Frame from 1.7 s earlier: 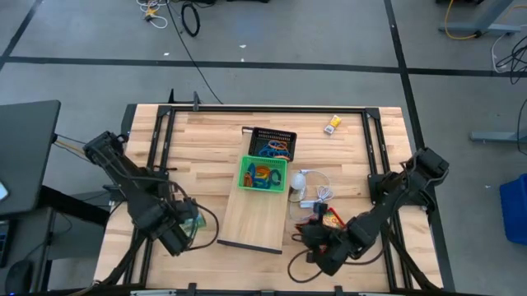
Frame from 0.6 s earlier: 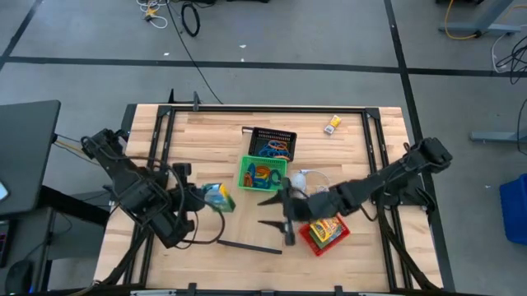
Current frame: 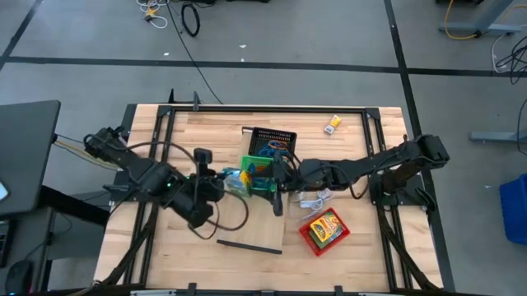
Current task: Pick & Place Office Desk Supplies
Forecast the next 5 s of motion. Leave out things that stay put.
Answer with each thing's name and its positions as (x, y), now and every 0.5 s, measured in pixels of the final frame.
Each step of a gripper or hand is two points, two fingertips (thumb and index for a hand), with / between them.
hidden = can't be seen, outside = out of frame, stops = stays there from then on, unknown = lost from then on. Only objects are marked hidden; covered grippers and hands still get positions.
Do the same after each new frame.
blue and green box: (236, 183) (244, 179) (250, 176) (261, 190) (308, 189) (318, 207) (315, 230) (313, 242) (311, 237) stops
robot's left gripper: (225, 173)/(225, 173) (239, 168)/(239, 168) (243, 175)/(243, 176) (231, 187)/(230, 191) (218, 177)/(218, 181) (216, 171)/(217, 174) stops
robot's right gripper: (247, 192)/(248, 176) (248, 184)/(251, 169) (250, 179)/(251, 172) (253, 195)/(254, 188) (309, 189)/(311, 182) (316, 203)/(318, 198) (302, 231)/(305, 226) (313, 254)/(316, 247) (308, 236)/(311, 230) stops

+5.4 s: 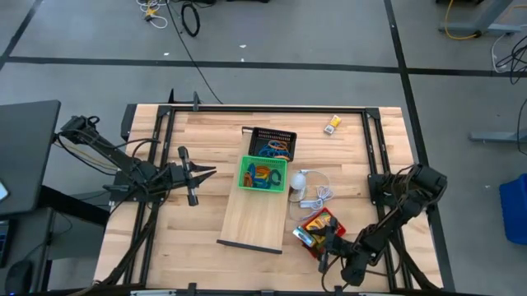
blue and green box: (306, 237) (302, 240) (302, 241) (303, 245) (306, 249) (306, 249) (306, 248) (309, 243) (309, 242) (311, 238) (317, 229)
red basket: (321, 231) (319, 232) (319, 232) (319, 232) (319, 232) (319, 232) (320, 231) (324, 228) (324, 227) (327, 225) (335, 219)
yellow crayon box: (322, 228) (320, 229) (319, 229) (319, 229) (319, 229) (319, 229) (320, 228) (324, 224) (324, 224) (327, 222) (335, 215)
robot's right gripper: (302, 245)/(306, 231) (298, 244)/(301, 233) (298, 247)/(300, 236) (296, 244)/(300, 229) (297, 239)/(301, 228) (297, 247)/(297, 246) (300, 246)/(300, 246) (303, 240)/(303, 240) (306, 244)/(306, 244) (311, 240)/(311, 240) (317, 232)/(317, 232)

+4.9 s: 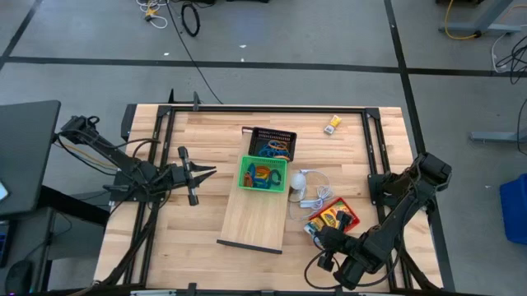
blue and green box: (315, 231) (325, 221) (335, 216) stops
red basket: (333, 220) (341, 215) (350, 211) (354, 209) stops
yellow crayon box: (333, 216) (342, 211) (351, 207) (355, 205) stops
robot's left gripper: (216, 168)/(216, 171) (216, 168)/(216, 171) (216, 168)/(216, 171) (216, 168)/(216, 171) (216, 169)/(217, 172) (223, 182)/(223, 185) (224, 183)/(224, 186) (225, 177)/(226, 180) (226, 172)/(227, 175) stops
robot's right gripper: (316, 233)/(316, 233) (325, 224)/(325, 224) (336, 217)/(336, 217) (336, 216)/(336, 216) (325, 196)/(325, 196) (322, 150)/(324, 147) (325, 135)/(328, 123) (333, 128)/(333, 118) (334, 124)/(332, 114) (335, 127)/(332, 118) (337, 129)/(333, 121)

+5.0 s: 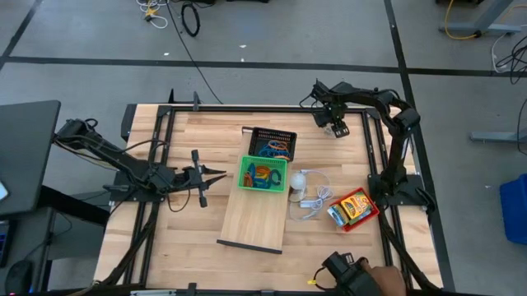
human hand: (358, 278)/(362, 261) (358, 284)/(362, 269) (360, 292)/(365, 278) outside outside outside outside outside outside outside outside
robot's right gripper: (337, 129)/(333, 121) (336, 127)/(335, 125) (331, 123)/(331, 123) (345, 143)/(345, 143) (347, 184)/(347, 184) (365, 215)/(365, 215) (377, 221)/(377, 221) (377, 214)/(377, 214) (372, 209)/(372, 209) (370, 214)/(370, 214) (370, 216)/(370, 216)

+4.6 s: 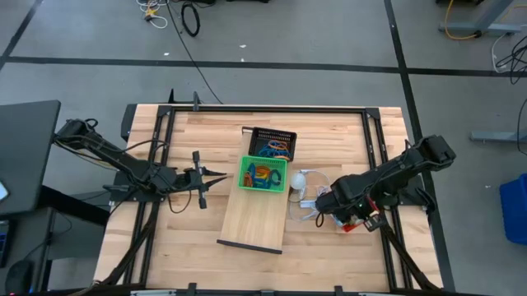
robot's right gripper: (368, 215)/(368, 215) (371, 217)/(371, 217) (367, 216)/(366, 214) (368, 216)/(365, 211) (359, 207)/(358, 201) (320, 217)/(321, 211) (314, 250)/(315, 247) (309, 257)/(310, 256) (315, 251)/(320, 241) (333, 239)/(340, 230) (339, 232)/(346, 224)

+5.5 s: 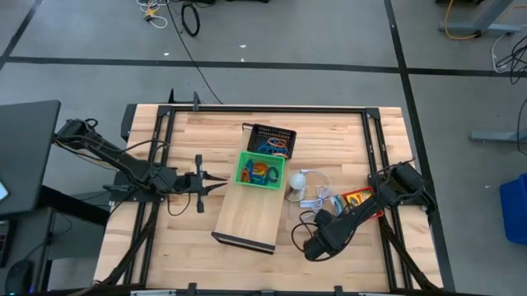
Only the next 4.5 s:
blue and green box: (339, 206) (337, 199) (335, 203) (332, 203) (328, 202) (324, 201) (312, 203) (298, 206) (296, 218) (297, 232)
red basket: (359, 206) (358, 203) (357, 210) (353, 211) (349, 210) (345, 210) (333, 210) (318, 210) (313, 213) (310, 218)
yellow crayon box: (360, 202) (359, 200) (358, 206) (355, 208) (351, 207) (347, 206) (334, 206) (320, 206) (314, 209) (310, 213)
small yellow and white pack: hidden (361, 213) (360, 220) hidden hidden hidden hidden hidden hidden (324, 221)
robot's right gripper: (342, 230)/(348, 222) (339, 223)/(344, 216) (341, 222)/(342, 221) (340, 229)/(341, 228) (335, 232)/(335, 231) (328, 224)/(328, 223) (305, 225)/(305, 224) (305, 227)/(305, 226) (311, 237)/(311, 236) (317, 243)/(317, 242)

